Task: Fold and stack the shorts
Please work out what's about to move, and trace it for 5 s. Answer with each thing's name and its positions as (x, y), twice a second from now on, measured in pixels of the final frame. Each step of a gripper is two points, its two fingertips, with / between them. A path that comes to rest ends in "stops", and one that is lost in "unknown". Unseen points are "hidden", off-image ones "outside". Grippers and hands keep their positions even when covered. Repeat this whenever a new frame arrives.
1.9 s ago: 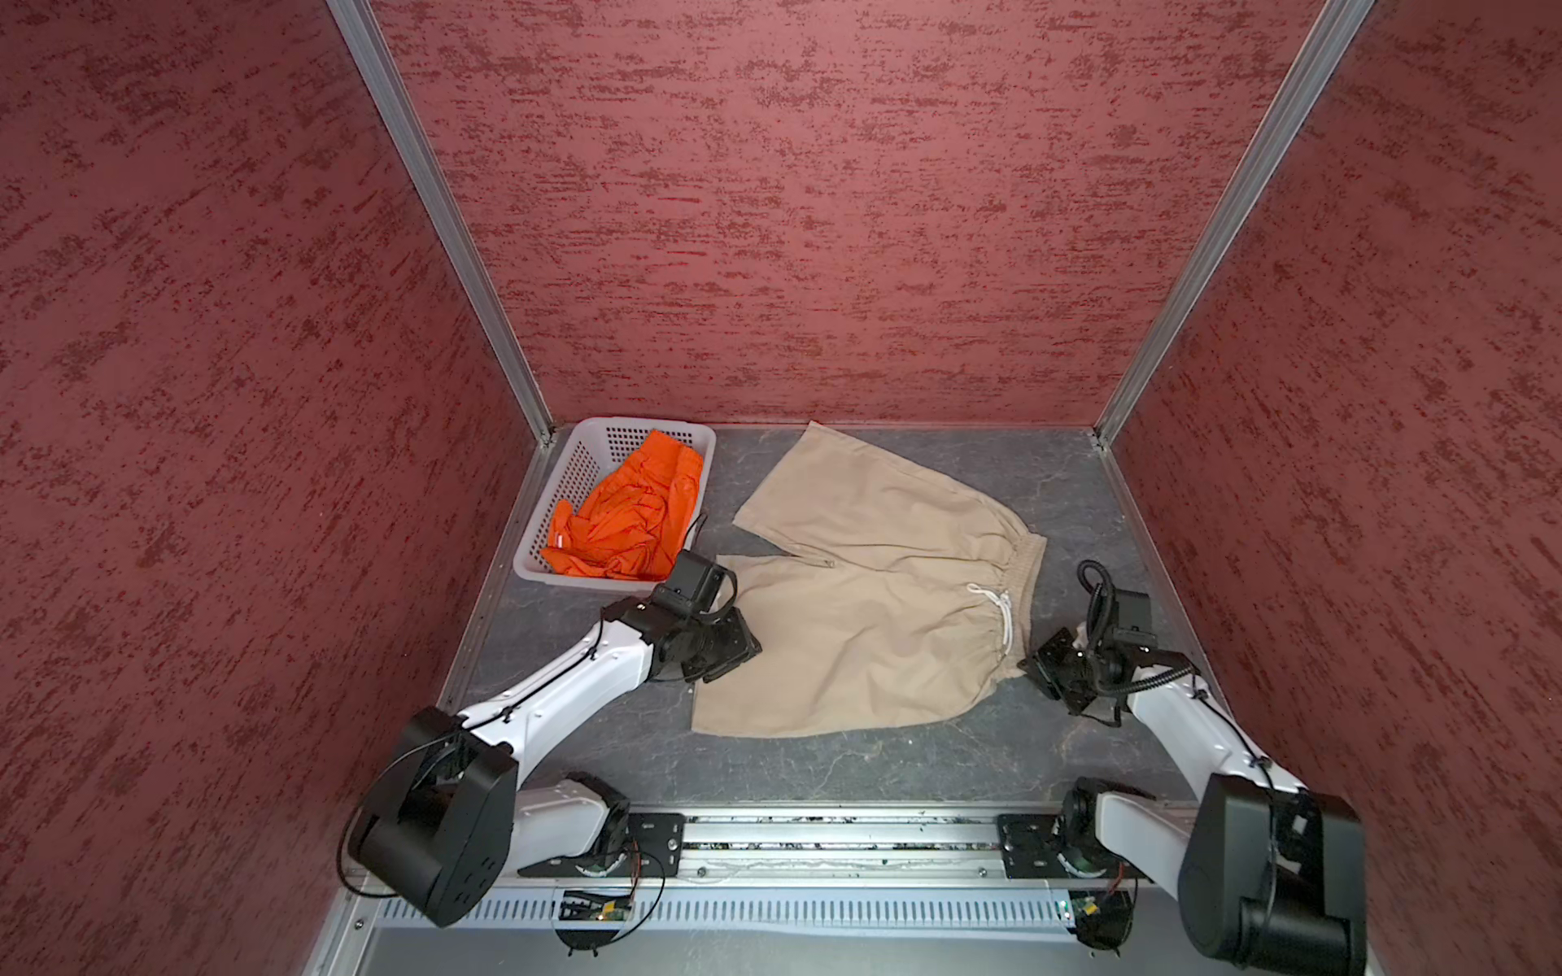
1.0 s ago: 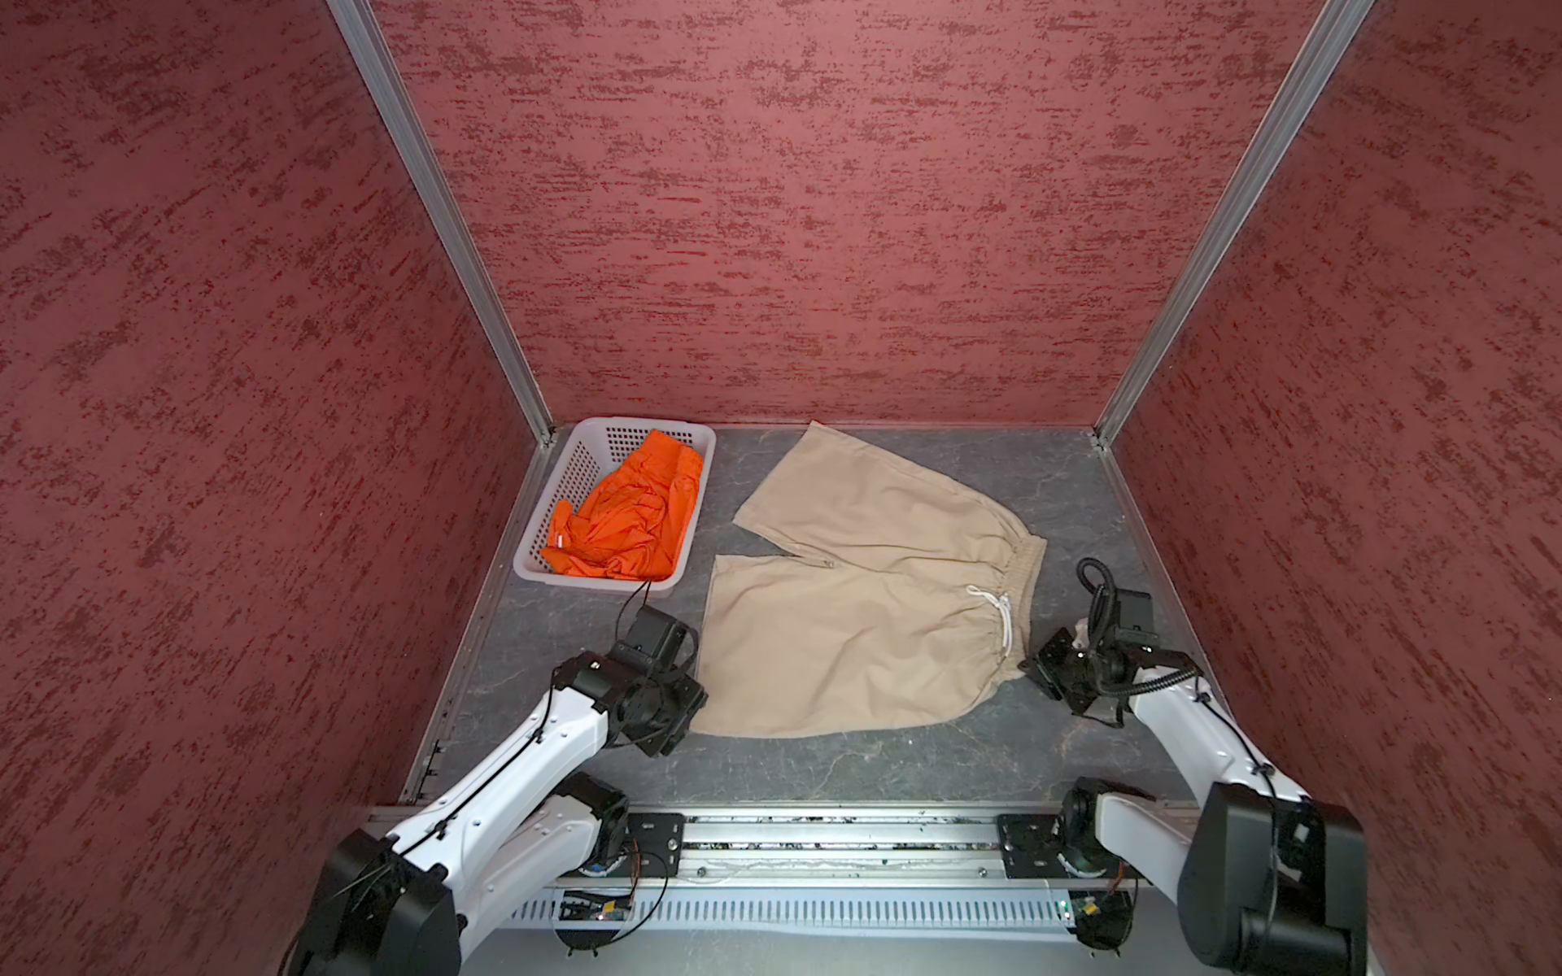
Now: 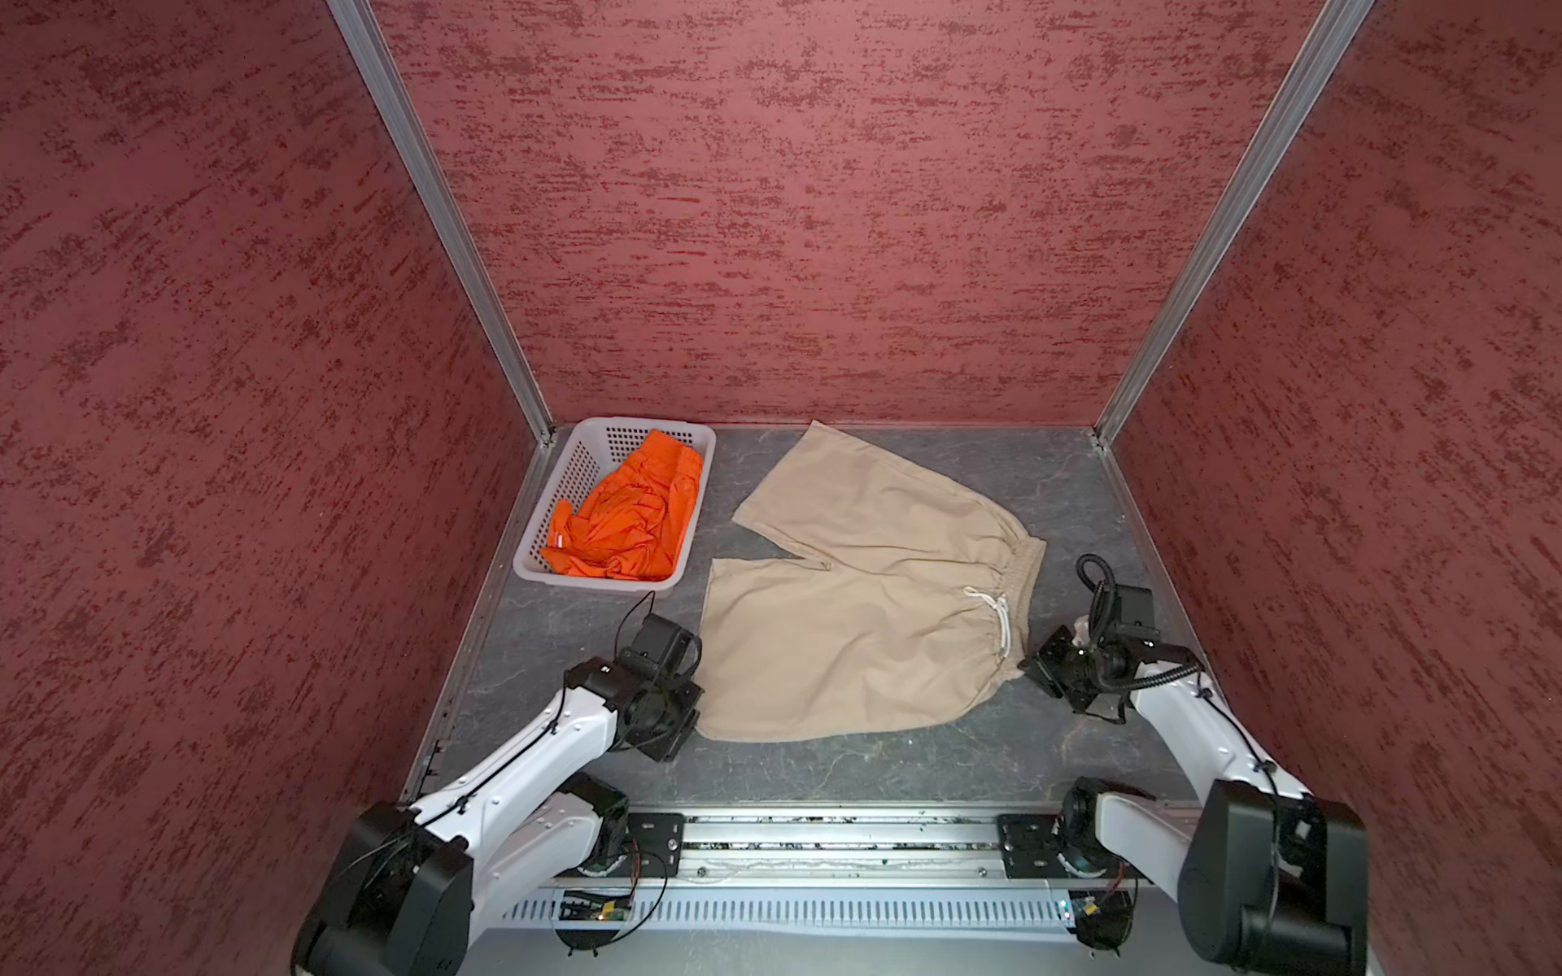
beige shorts: (869, 593) (857, 599) (868, 574) (879, 551) (874, 546) (874, 545) (874, 542) (877, 540) (881, 541) stops
robot's left gripper: (693, 727)/(693, 726) (662, 749)/(663, 749) (670, 626)/(671, 625) (698, 496)/(699, 496) (719, 441)/(720, 441) (726, 432)/(726, 432) (745, 414)/(745, 414) (756, 400)/(756, 400) (769, 401)/(770, 401) (786, 416)/(786, 416) (793, 436)/(796, 436)
robot's right gripper: (1019, 665)/(1021, 669) (1009, 691)/(1011, 693) (1044, 672)/(1046, 674) (1055, 650)/(1057, 651) (1063, 641)/(1065, 643) (1063, 633)/(1066, 635) (1061, 620)/(1064, 621) (1061, 605)/(1064, 607) (1058, 608)/(1061, 610) (1053, 613)/(1057, 616) (1044, 608)/(1060, 618)

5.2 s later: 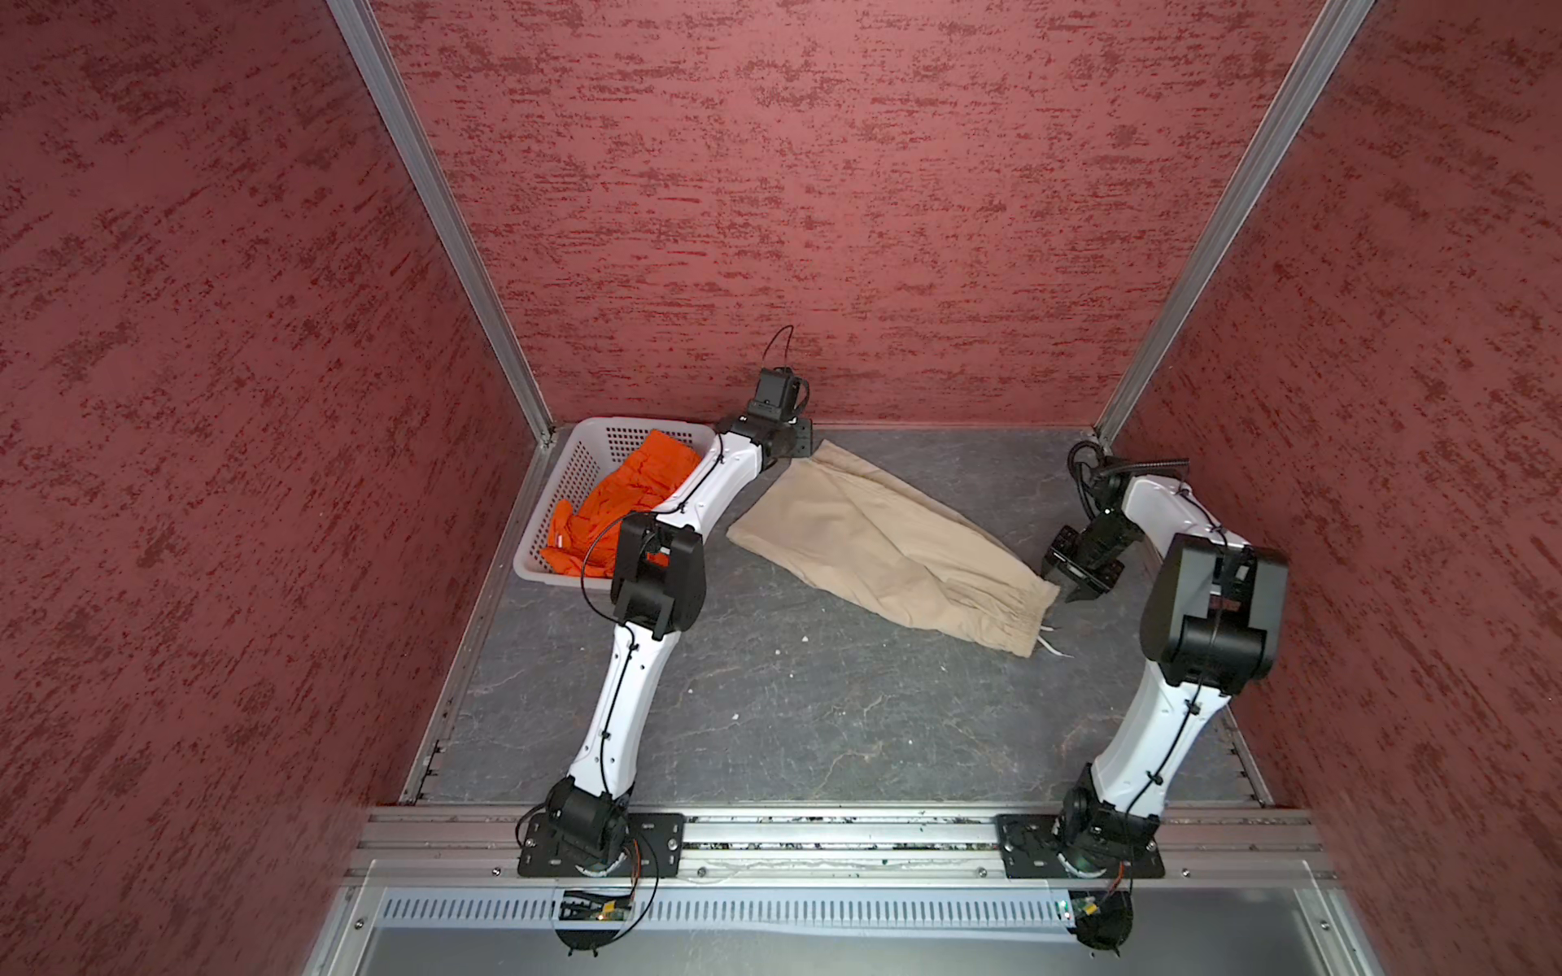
robot's left gripper: (787, 436)/(804, 436) (784, 464)/(792, 463) (775, 544)/(775, 544) (761, 577)/(762, 577) (816, 566)/(818, 565) (873, 606)/(873, 606) (849, 634)/(849, 635) (885, 608)/(886, 608) (944, 639)/(944, 639) (924, 666)/(924, 666) (877, 575)/(878, 575)
robot's right gripper: (1041, 581)/(1067, 599) (1060, 533)/(1074, 543) (969, 602)/(972, 605) (992, 599)/(1003, 611) (979, 553)/(988, 561) (946, 548)/(952, 553) (942, 532)/(951, 539) (962, 512)/(971, 518) (956, 568)/(963, 572) (948, 548)/(957, 555) (945, 511)/(958, 519)

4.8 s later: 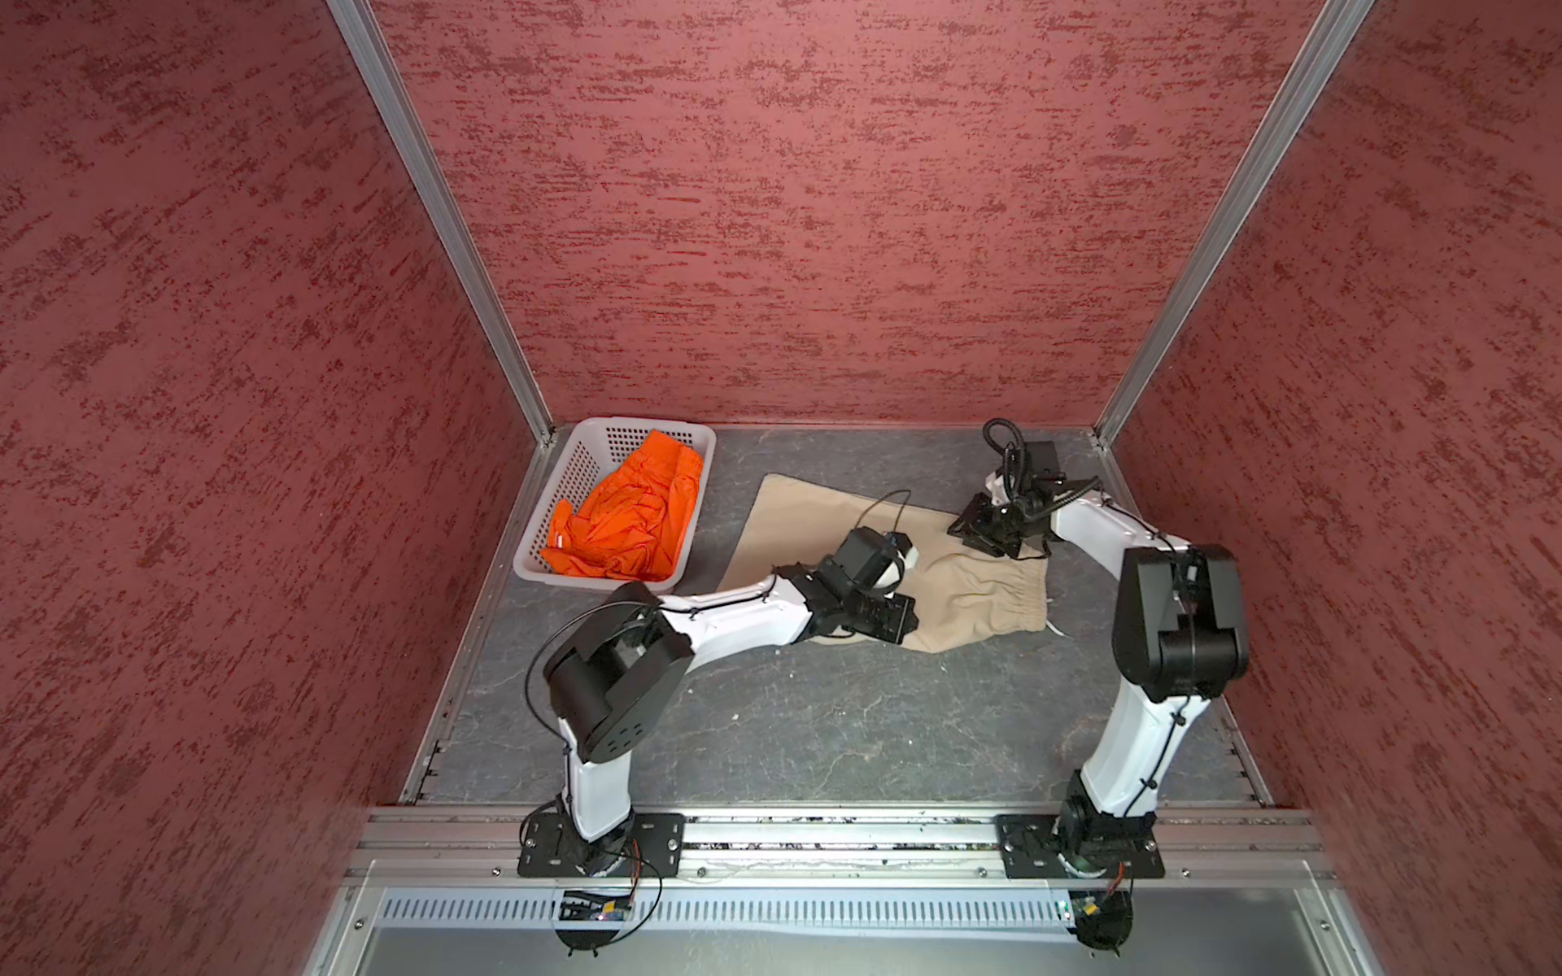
beige shorts: (881, 566) (883, 569) (861, 594) (848, 611) (849, 612) (849, 612) (849, 612) (849, 612) (832, 605) (832, 605) (856, 601)
robot's left gripper: (913, 624)/(917, 626) (806, 598)/(806, 598) (769, 647)/(769, 647) (752, 652)/(777, 652) (906, 587)/(940, 620) (998, 625)/(1011, 677) (999, 605)/(1012, 653) (995, 627)/(1000, 650) (977, 619)/(983, 633) (980, 617)/(985, 630) (982, 625)/(990, 648)
robot's right gripper: (951, 531)/(965, 540) (881, 578)/(891, 582) (863, 630)/(874, 634) (873, 612)/(891, 618) (1005, 552)/(1021, 568) (1049, 584)/(1060, 609) (1047, 590)/(1059, 616) (1041, 586)/(1051, 616) (1015, 603)/(1020, 640) (993, 596)/(990, 633) (983, 592)/(979, 627)

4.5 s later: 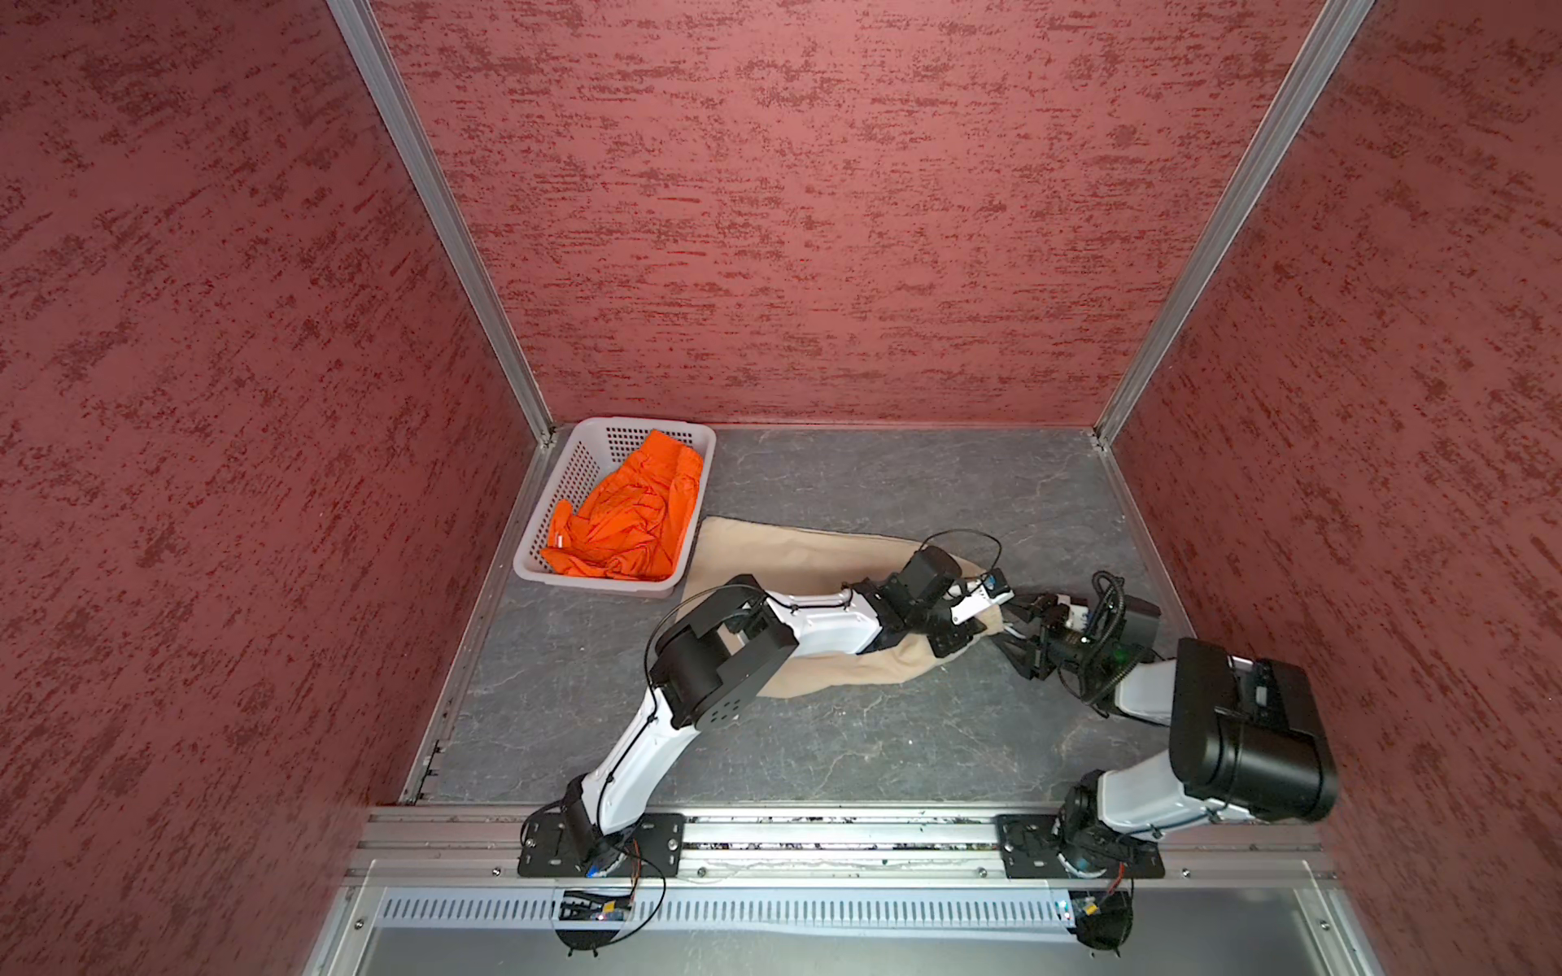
beige shorts: (832, 605) (856, 601) (879, 596) (904, 592) (936, 585) (929, 588) (912, 595) (905, 598) (905, 598) (937, 566) (1017, 512)
robot's left gripper: (980, 617)/(985, 630) (982, 625)/(990, 648) (943, 574)/(972, 612) (812, 589)/(852, 600) (817, 614)/(845, 615) (840, 618)/(850, 618) (838, 617)/(851, 617) (779, 607)/(805, 604) (740, 615)/(767, 610) (739, 613)/(766, 608) (749, 589)/(777, 583)
robot's right gripper: (993, 596)/(990, 633) (983, 592)/(979, 627) (994, 586)/(997, 593) (1053, 521)/(1059, 525) (1032, 491)/(1039, 493) (959, 498)/(966, 499) (872, 546)/(882, 545) (830, 554)/(865, 553) (822, 608)/(857, 604) (859, 585)/(892, 581) (952, 519)/(984, 517)

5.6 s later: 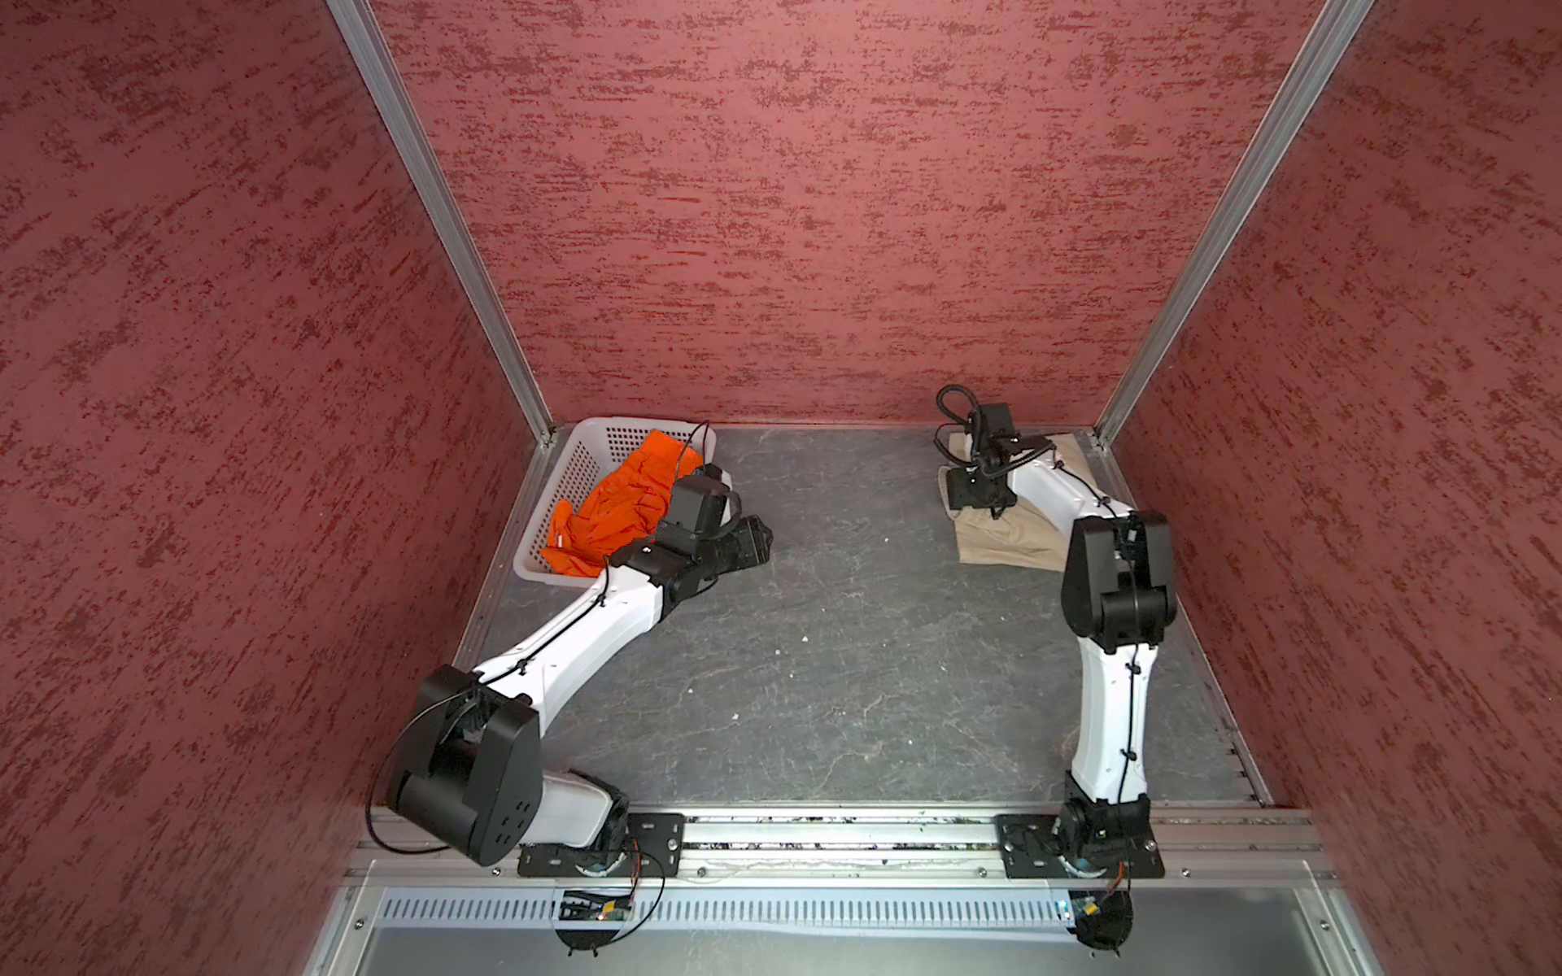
orange shorts: (627, 515) (627, 515) (627, 515) (627, 515) (622, 456) (736, 450) (837, 581) (849, 600) (849, 600) (849, 599) (852, 586)
robot's left gripper: (741, 543)/(771, 536) (629, 496)/(666, 481) (609, 513)/(649, 498) (611, 514)/(613, 514) (588, 344)/(590, 344) (742, 296)/(745, 297) (760, 460)/(789, 468) (753, 563)/(786, 563) (770, 650)/(796, 650) (785, 634)/(785, 634) (760, 514)/(780, 518)
robot's right gripper: (956, 498)/(990, 496) (923, 478)/(959, 476) (873, 566)/(906, 566) (877, 547)/(907, 549) (854, 519)/(881, 522) (840, 484)/(866, 488) (904, 545)/(933, 555) (902, 602)/(935, 608) (909, 620)/(940, 626) (920, 626)/(942, 631) (933, 624)/(964, 633)

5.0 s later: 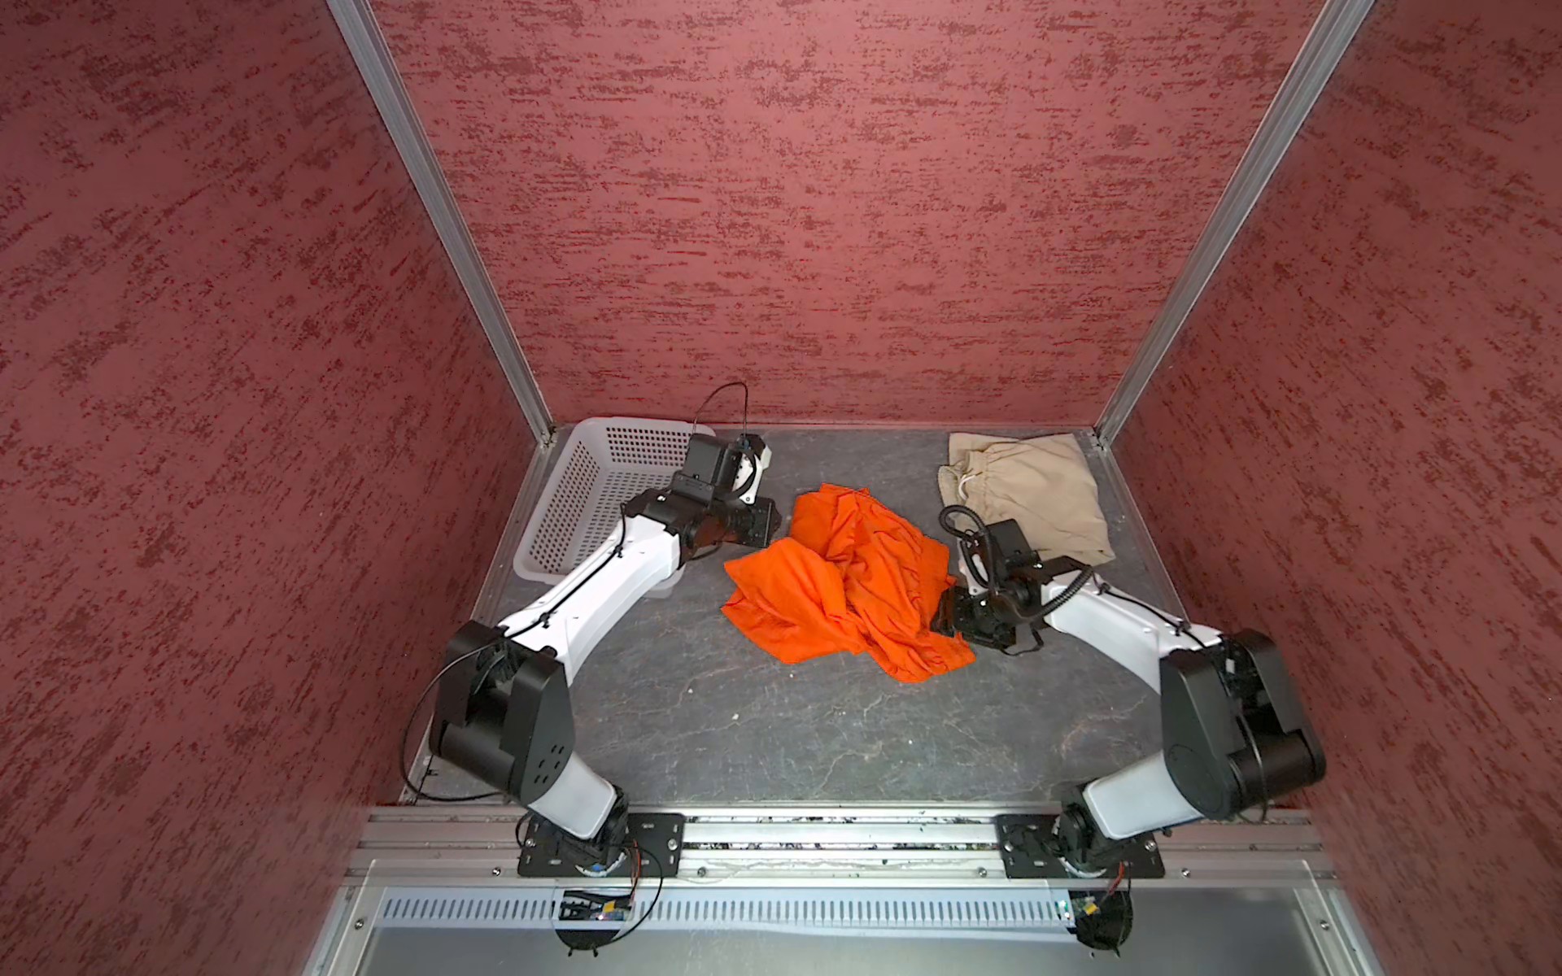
orange shorts: (852, 586) (852, 586) (847, 580) (851, 568) (863, 533) (870, 480) (838, 528) (813, 565) (807, 580) (782, 605) (764, 617)
robot's left gripper: (763, 519)/(780, 522) (743, 573)/(770, 574) (751, 596)/(778, 596) (747, 568)/(775, 569) (761, 520)/(791, 528) (770, 511)/(800, 526) (781, 521)/(816, 542) (818, 521)/(855, 541) (845, 536)/(846, 536) (799, 555)/(800, 556) (772, 603)/(772, 604)
robot's right gripper: (932, 627)/(962, 636) (950, 650)/(982, 665) (943, 643)/(963, 655) (944, 564)/(945, 564) (908, 406)/(910, 406) (905, 345)/(907, 345) (849, 437)/(851, 437) (842, 436)/(844, 437) (867, 433)/(888, 439) (901, 522)/(924, 510) (878, 606)/(898, 578)

